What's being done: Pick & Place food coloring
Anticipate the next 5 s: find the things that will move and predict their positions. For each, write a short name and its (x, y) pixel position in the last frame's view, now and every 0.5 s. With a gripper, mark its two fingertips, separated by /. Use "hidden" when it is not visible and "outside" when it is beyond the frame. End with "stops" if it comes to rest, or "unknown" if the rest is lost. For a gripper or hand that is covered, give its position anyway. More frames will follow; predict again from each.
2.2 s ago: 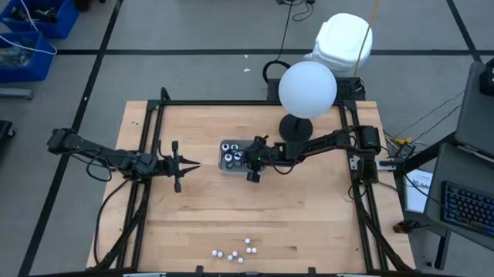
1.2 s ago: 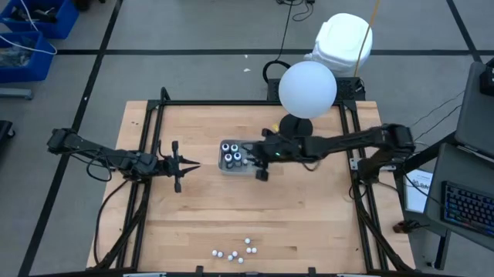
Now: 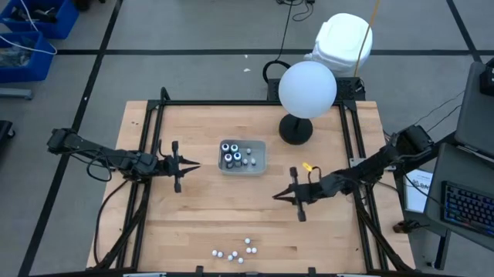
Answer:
robot's left gripper: (201, 164)/(201, 166) (201, 164)/(201, 166) (201, 164)/(201, 167) (200, 165)/(201, 167) (205, 180)/(205, 180) (214, 227)/(214, 227) (217, 250)/(216, 256) (216, 247)/(214, 260) (217, 246)/(214, 259) (215, 244)/(212, 257) (219, 248)/(216, 261)
robot's right gripper: (272, 198)/(272, 198) (277, 184)/(277, 184) (280, 177)/(280, 177) (293, 167)/(293, 167) stops

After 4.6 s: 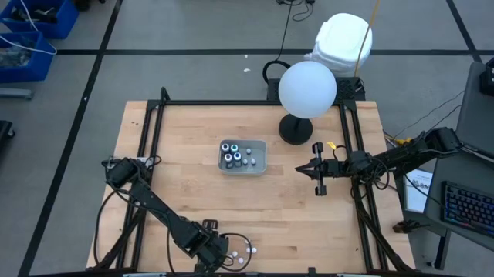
robot's left gripper: (215, 244)/(213, 257) (218, 248)/(215, 261) (218, 248)/(216, 261) (216, 251)/(215, 256) (214, 249)/(213, 252) (216, 202)/(215, 205) (234, 158)/(233, 161) (252, 150)/(251, 153) (253, 148)/(253, 151) (251, 153)/(250, 156) (251, 156)/(250, 160)

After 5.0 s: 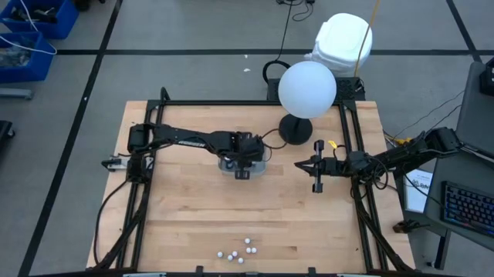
robot's left gripper: (251, 156)/(250, 160) (250, 158)/(250, 162) (250, 158)/(250, 161) (252, 152)/(251, 160) (240, 151)/(239, 155) (213, 163)/(213, 164) (217, 183)/(217, 183) (215, 183)/(215, 183) (216, 196)/(216, 196) (221, 228)/(220, 228) (227, 250)/(226, 253)

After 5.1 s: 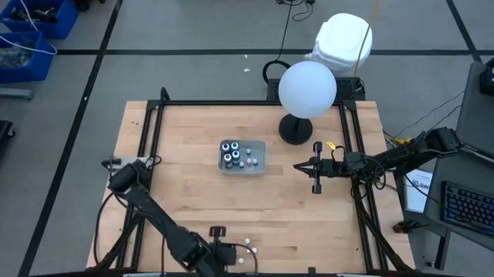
robot's left gripper: (228, 256)/(228, 261) (223, 262)/(221, 275) (224, 254)/(221, 269) (223, 249)/(221, 262) (221, 248)/(219, 260) (221, 248)/(219, 260) (224, 248)/(222, 261) (222, 248)/(220, 261) (222, 251)/(221, 258) (214, 245)/(213, 249) (215, 203)/(215, 208)

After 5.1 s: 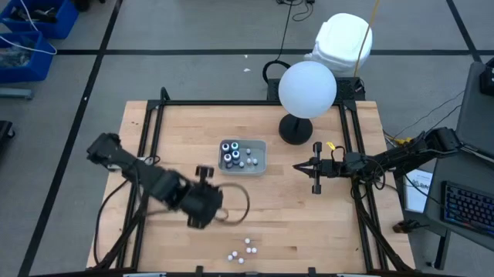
robot's left gripper: (217, 194)/(216, 198) (239, 157)/(238, 161) (250, 152)/(249, 155) (247, 151)/(246, 154) (247, 151)/(246, 154) (246, 151)/(245, 154) (246, 153)/(245, 156) (245, 153)/(244, 156) (245, 154)/(244, 158) stops

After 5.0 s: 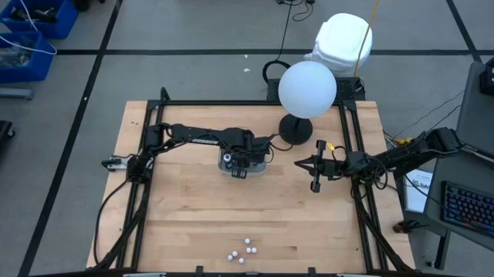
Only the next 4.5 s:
robot's left gripper: (244, 157)/(243, 161) (245, 157)/(244, 161) (244, 157)/(243, 161) (244, 148)/(241, 158) (245, 141)/(243, 151) (197, 141)/(197, 141) (204, 172)/(204, 172) (204, 177)/(204, 177) stops
robot's right gripper: (294, 162)/(294, 162) (294, 162)/(294, 162) (294, 162)/(294, 162) (294, 162)/(294, 162) (295, 161)/(295, 161) (295, 161)/(295, 161) (295, 161)/(295, 161) (294, 162)/(294, 162) (292, 166)/(292, 166) (267, 190)/(267, 190)

